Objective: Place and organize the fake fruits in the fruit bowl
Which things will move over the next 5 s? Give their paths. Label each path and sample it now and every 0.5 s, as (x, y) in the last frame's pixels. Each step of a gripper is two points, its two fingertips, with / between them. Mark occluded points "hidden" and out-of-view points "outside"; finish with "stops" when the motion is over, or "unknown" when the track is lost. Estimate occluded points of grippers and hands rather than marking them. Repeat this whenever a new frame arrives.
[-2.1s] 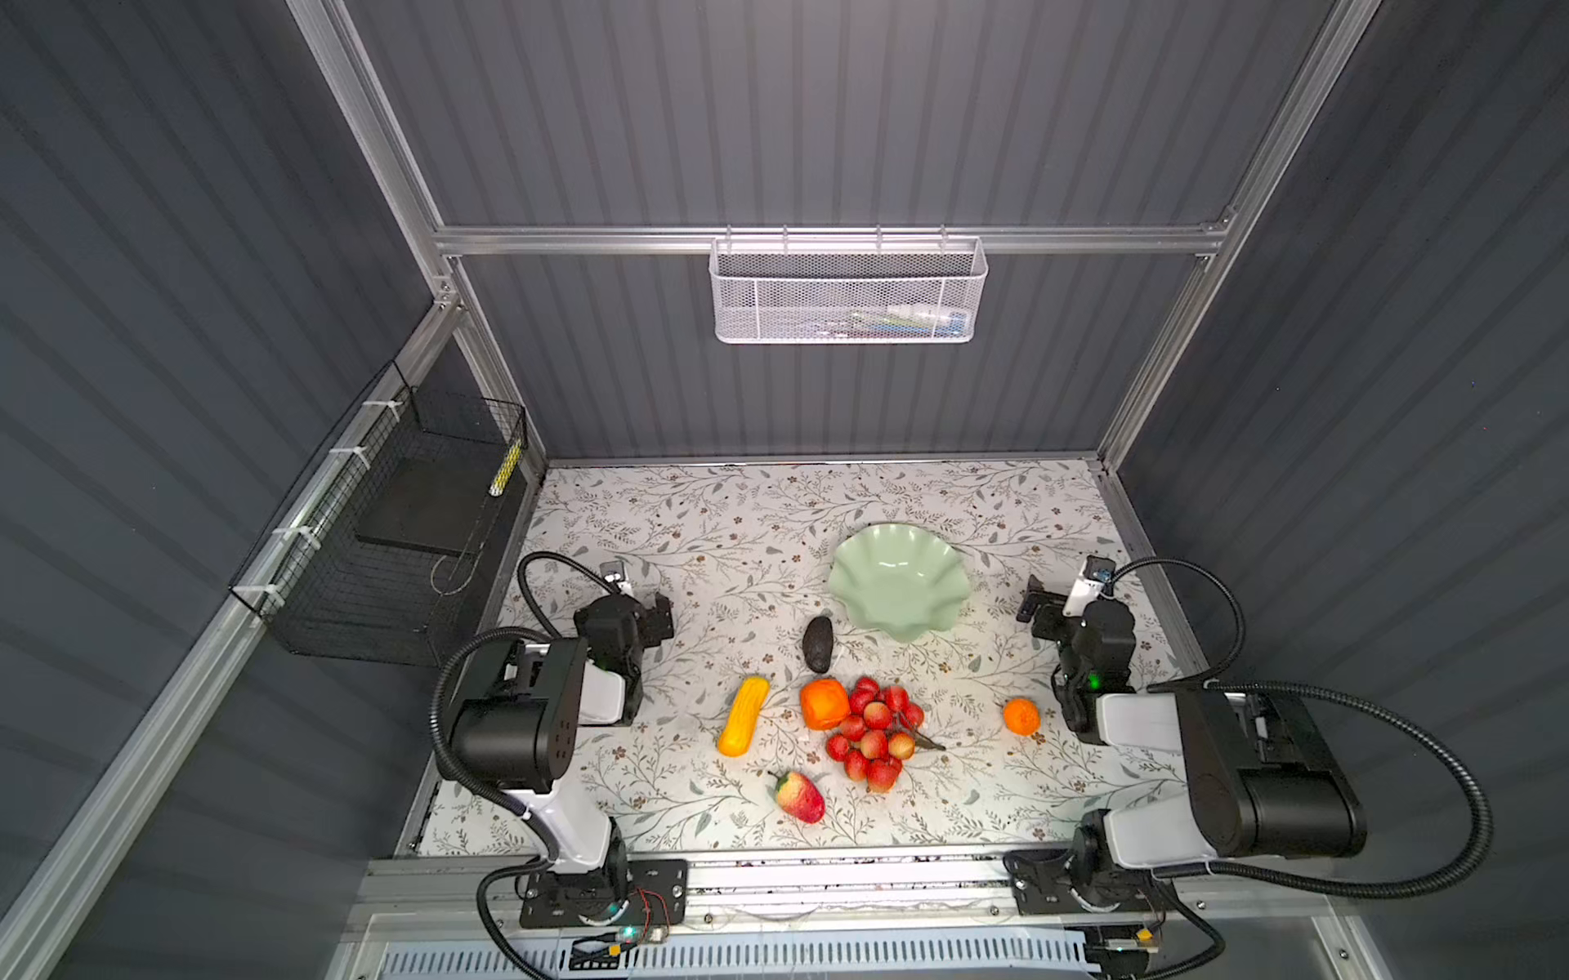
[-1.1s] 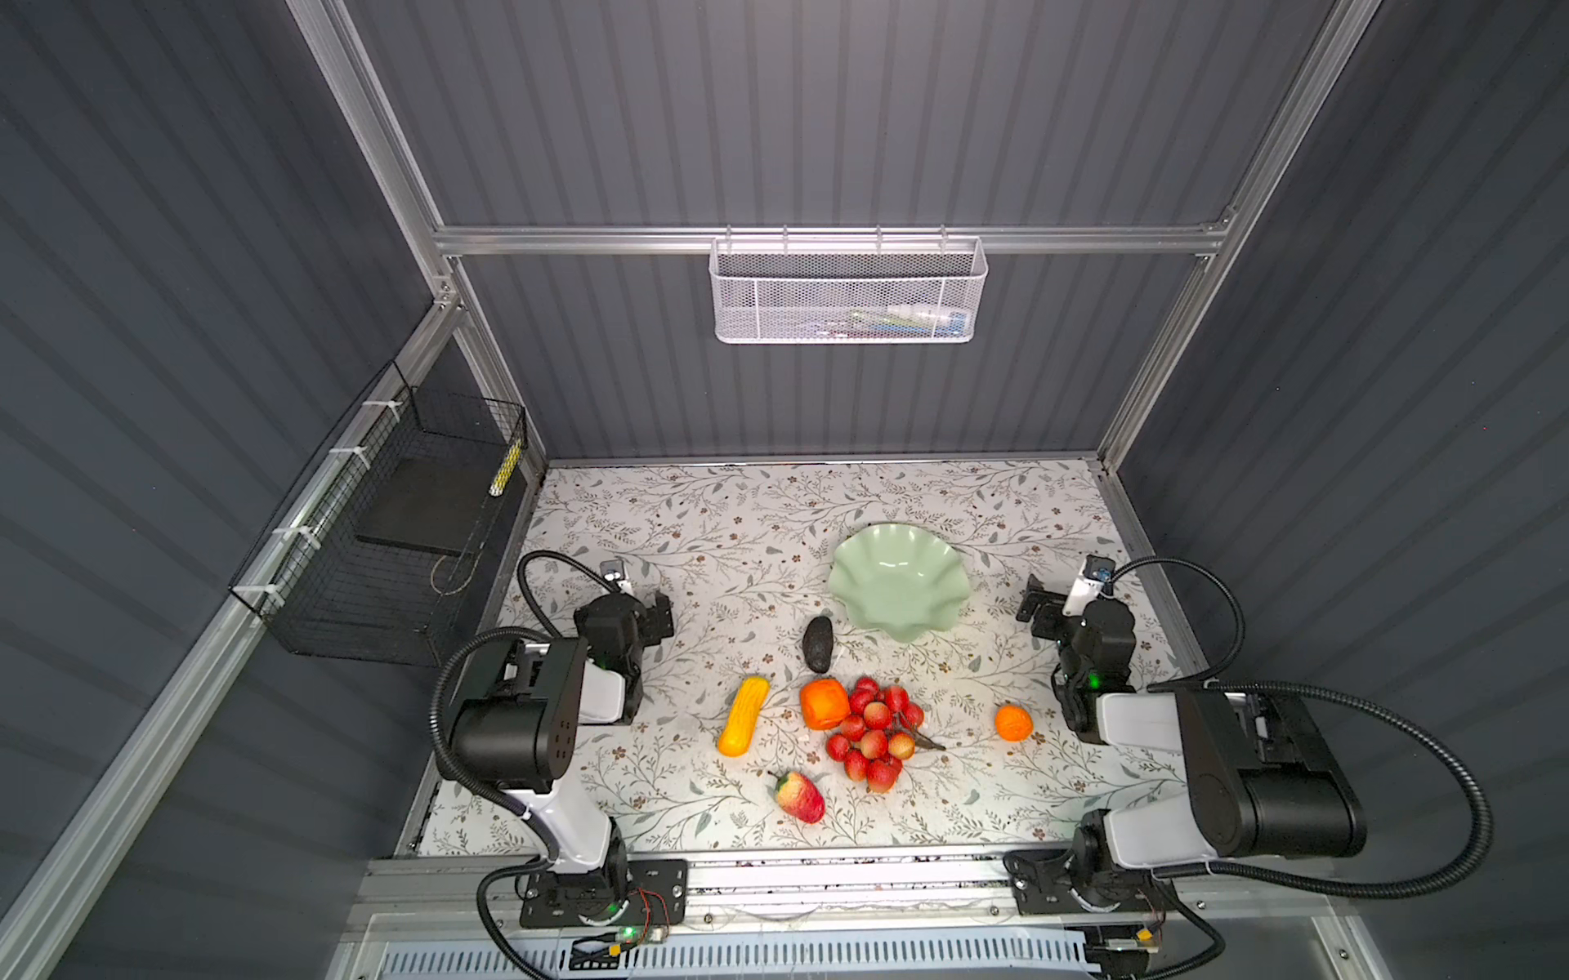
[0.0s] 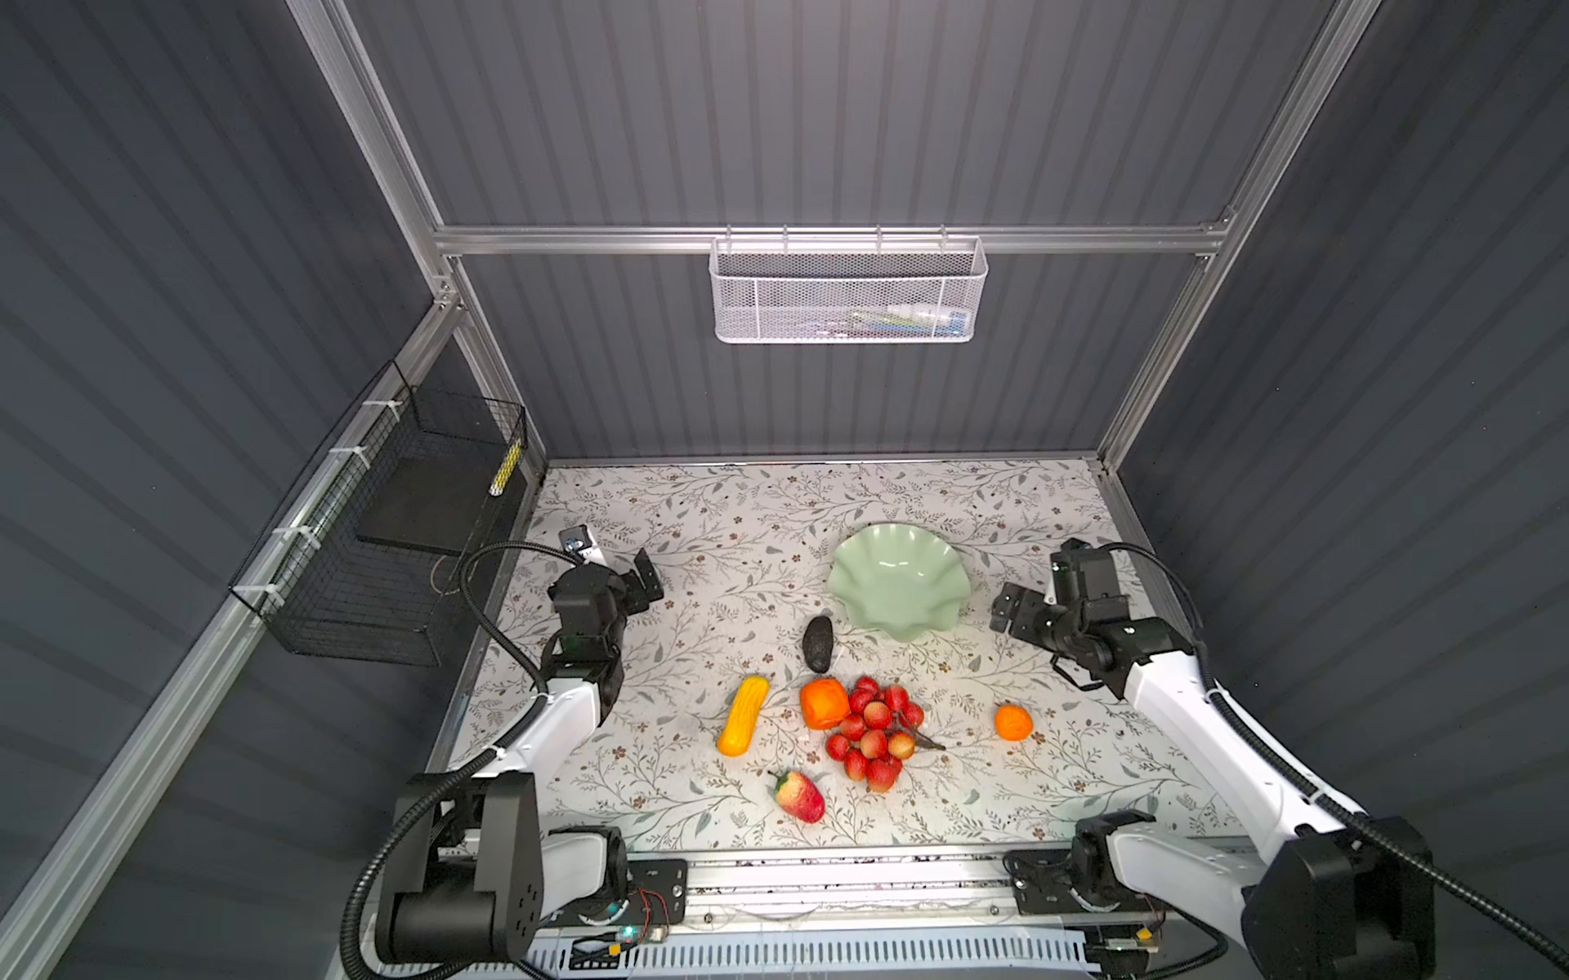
small orange: (1012, 720) (1012, 722) (1010, 720) hidden hidden hidden (897, 566) stops
long yellow fruit: (743, 715) (743, 715) (743, 715) (743, 715) (743, 715) (743, 715) (746, 716) (763, 704) (784, 642) (832, 608) (880, 573)
robot's left gripper: (581, 571)/(642, 553) (585, 577)/(645, 558) (586, 578)/(645, 558) (590, 586)/(648, 565) (621, 592)/(669, 573) (685, 633)/(731, 622) (716, 664)/(759, 660) (750, 696)/(771, 697) (777, 600)/(799, 603) (856, 539)/(875, 542) (870, 554)/(890, 556)
robot's right gripper: (996, 605)/(1054, 627) (994, 712)/(1044, 734) (996, 713)/(1024, 727) (959, 594)/(987, 601) (893, 570)/(917, 570) (875, 572)/(905, 572) (883, 517)/(934, 523) (911, 509)/(966, 519) (948, 508)/(999, 527) (971, 522)/(1021, 544) (981, 526)/(1031, 549)

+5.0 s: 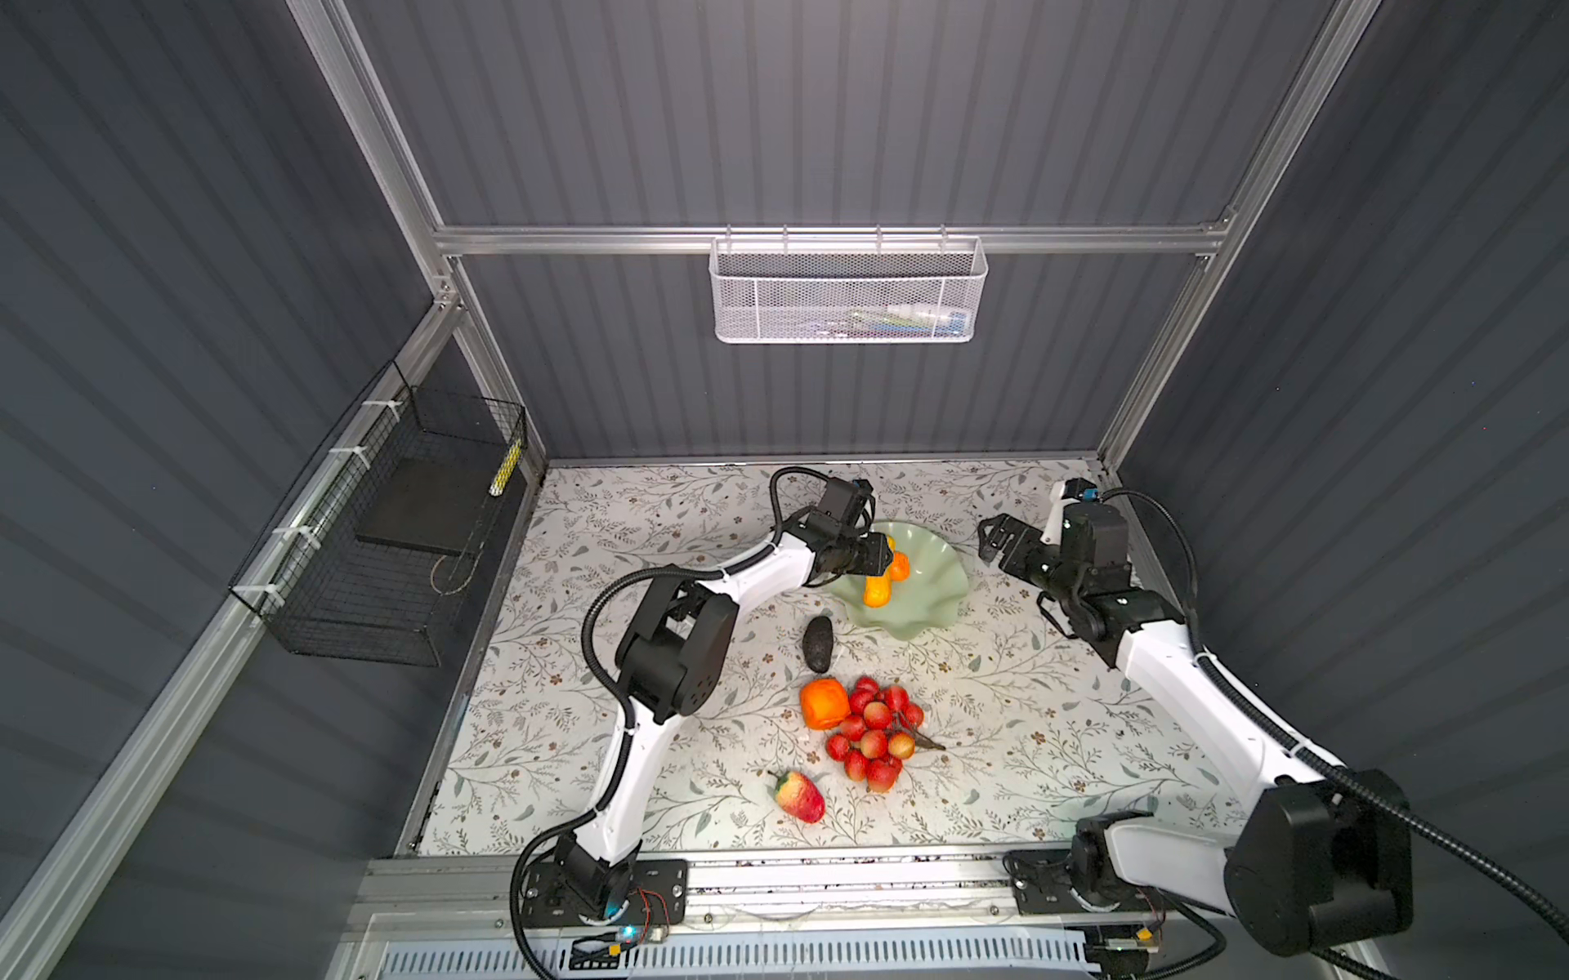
red and yellow peach: (797, 796) (797, 796) (797, 796) (797, 796) (797, 796) (794, 786) (790, 770) (824, 651) (884, 593) (896, 610) (902, 612)
robot's left gripper: (870, 554)/(890, 556) (864, 551)/(897, 551) (782, 492)/(840, 490) (628, 552)/(691, 528) (576, 610)/(640, 576) (565, 629)/(630, 593) (572, 630)/(636, 595) (602, 619)/(665, 590) (692, 618)/(745, 606) (763, 612)/(811, 611) (794, 626)/(832, 628)
robot's right gripper: (981, 526)/(1031, 549) (980, 529)/(1028, 551) (871, 625)/(916, 609) (810, 785)/(830, 733) (796, 807)/(812, 756) (794, 812)/(808, 771) (788, 787)/(798, 763) (830, 593)/(849, 583) (876, 597)/(897, 590) (887, 611)/(913, 605) (887, 560)/(938, 555)

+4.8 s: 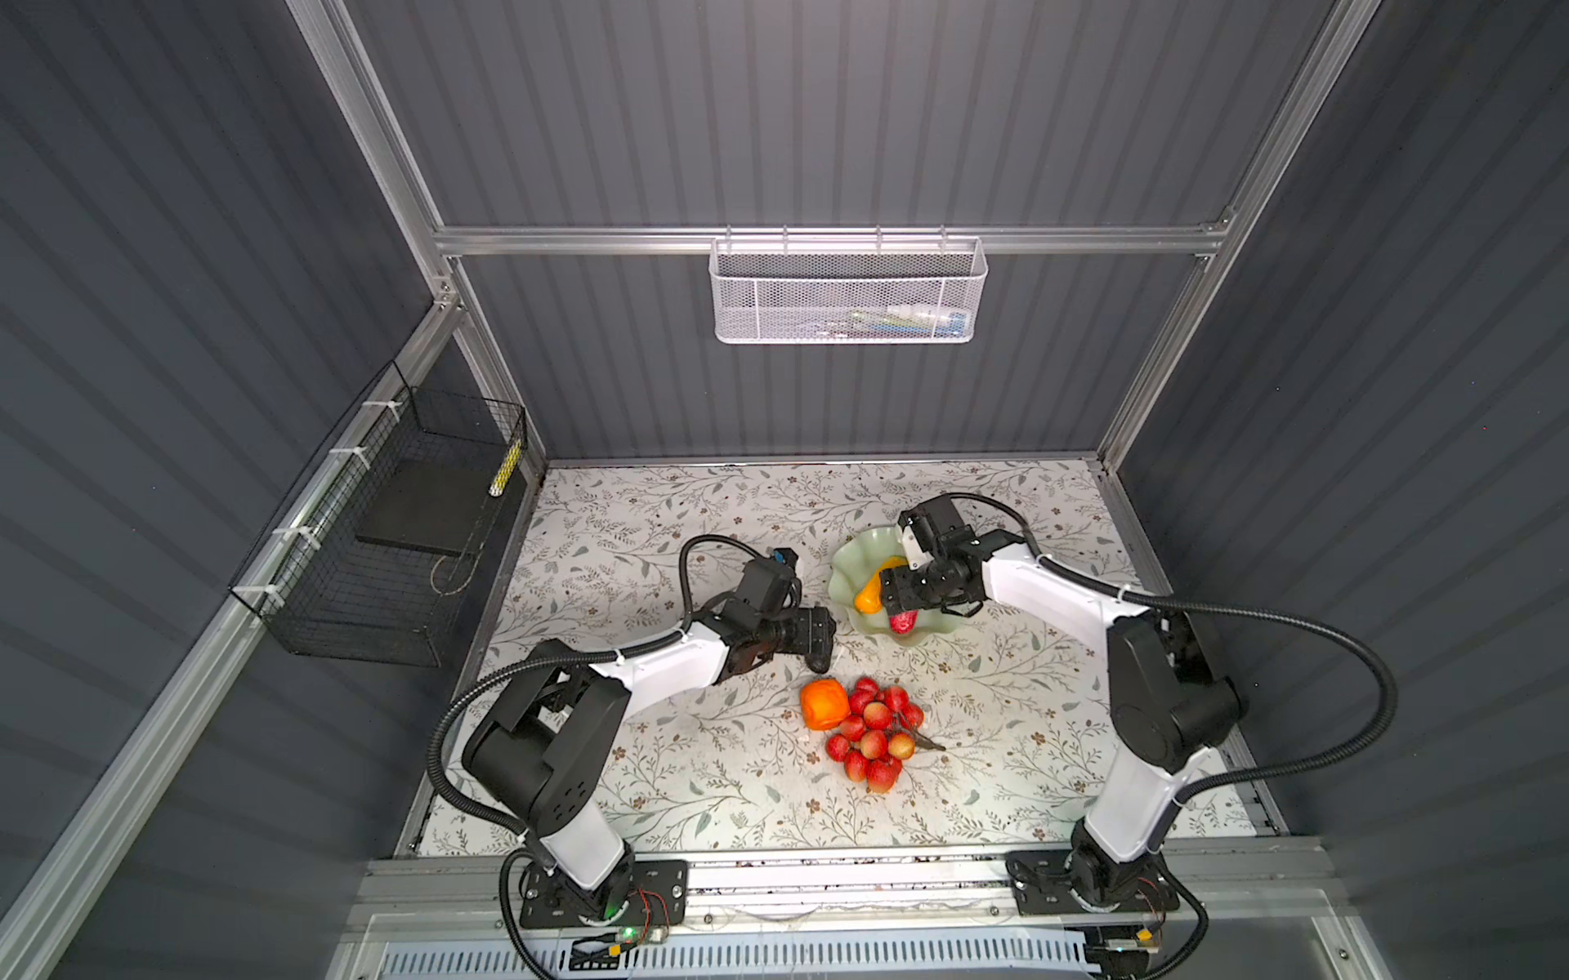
dark avocado: (816, 642) (816, 640) (811, 603) (834, 577) (860, 580) stops
large orange: (824, 703) (824, 703) (824, 703) (824, 703) (824, 703) (824, 703) (824, 703) (819, 703) (839, 609) (861, 571) (883, 561)
robot's left gripper: (791, 623)/(833, 625) (807, 628)/(833, 630) (789, 611)/(813, 615) (839, 539)/(861, 548) (849, 551)/(878, 565) (801, 518)/(852, 534) (627, 585)/(689, 561) (584, 608)/(646, 573) (593, 612)/(655, 579) (640, 591)/(703, 576) (714, 562)/(766, 570)
robot's right gripper: (881, 599)/(924, 592) (910, 522)/(968, 519) (928, 519)/(986, 521) (950, 516)/(1007, 523) (955, 521)/(1013, 528) (920, 558)/(973, 559) (805, 689)/(850, 663) (796, 707)/(823, 690) (801, 637)/(827, 626) (869, 556)/(897, 554) (871, 546)/(911, 543)

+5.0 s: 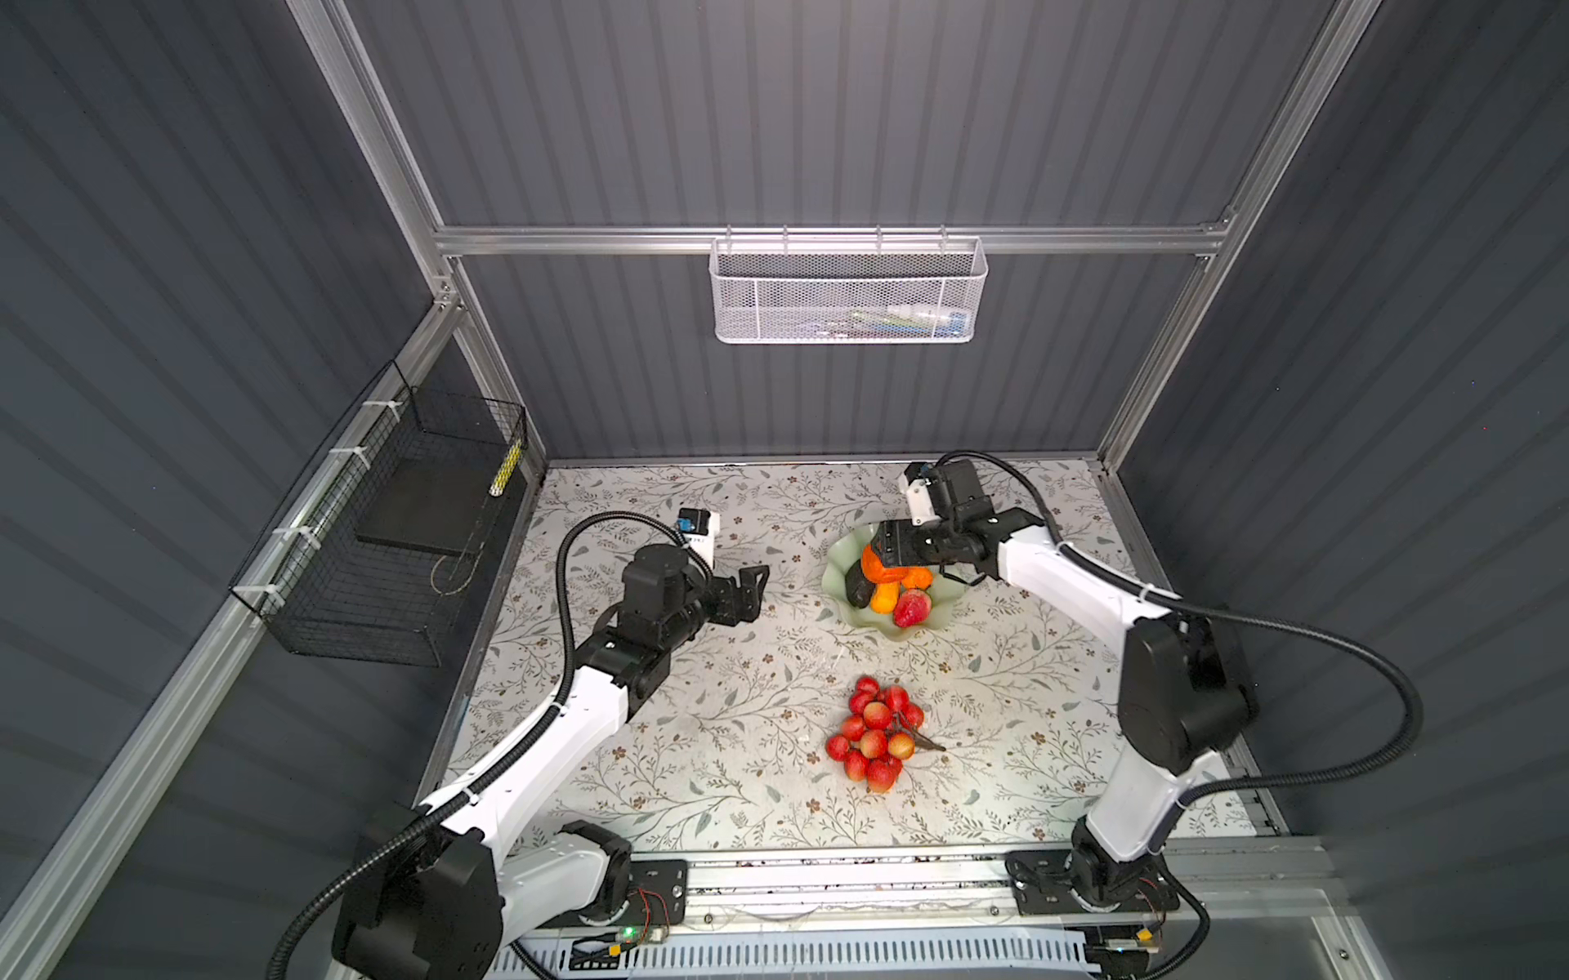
bunch of red berries: (878, 733) (878, 733) (878, 733) (878, 733) (865, 728) (843, 723) (830, 723) stops
robot's left gripper: (714, 562)/(766, 570) (725, 542)/(778, 550) (698, 532)/(758, 535) (690, 546)/(752, 551) stops
robot's right gripper: (871, 546)/(910, 543) (920, 640)/(955, 637) (925, 737)/(953, 731) (921, 749)/(951, 743) (902, 743)/(934, 733) (880, 723)/(912, 707) (864, 717)/(896, 695) (862, 719)/(896, 725) (874, 699)/(894, 719) (855, 677)/(864, 695) (848, 676)/(850, 679)

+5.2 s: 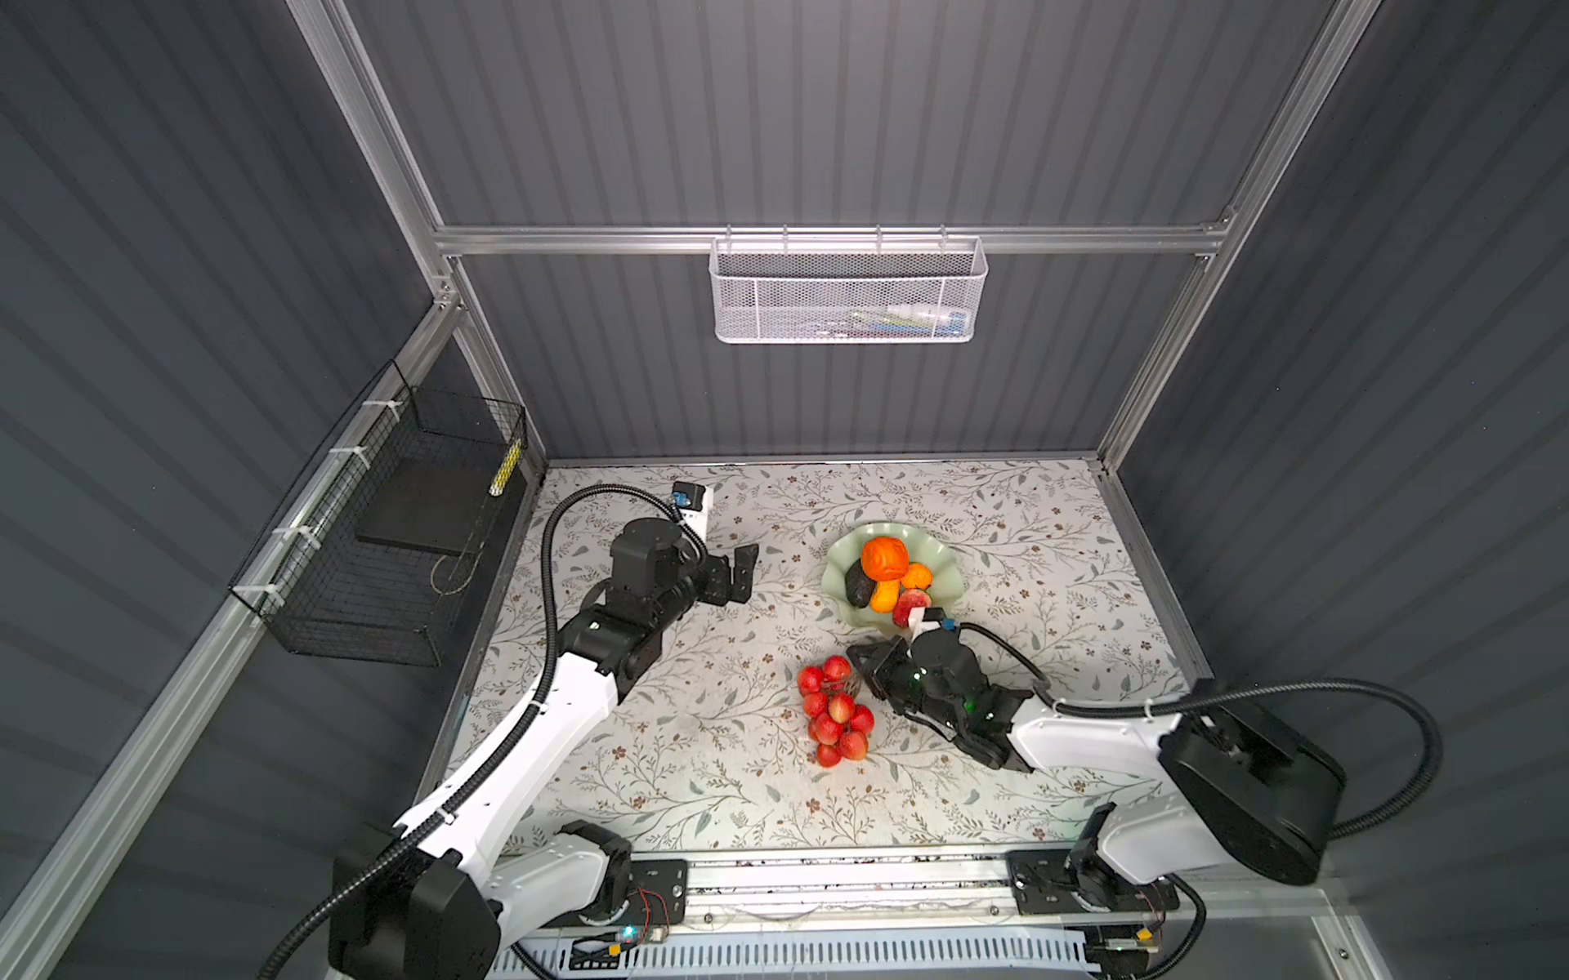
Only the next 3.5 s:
bunch of red berries: (836, 710) (873, 660) (902, 620) (898, 592) stops
robot's left gripper: (693, 537)/(756, 549) (693, 536)/(756, 549) (693, 536)/(755, 548) (693, 536)/(756, 548) (696, 536)/(759, 549) (699, 524)/(761, 539) (639, 588)/(702, 594) (598, 614)/(658, 608)
robot's right gripper: (848, 651)/(850, 654) (898, 589)/(900, 591) (899, 561)/(901, 563) (894, 531)/(896, 533) (895, 543)/(901, 548) (926, 499)/(962, 523) (1035, 575)/(1097, 589) (1017, 595)/(1076, 601)

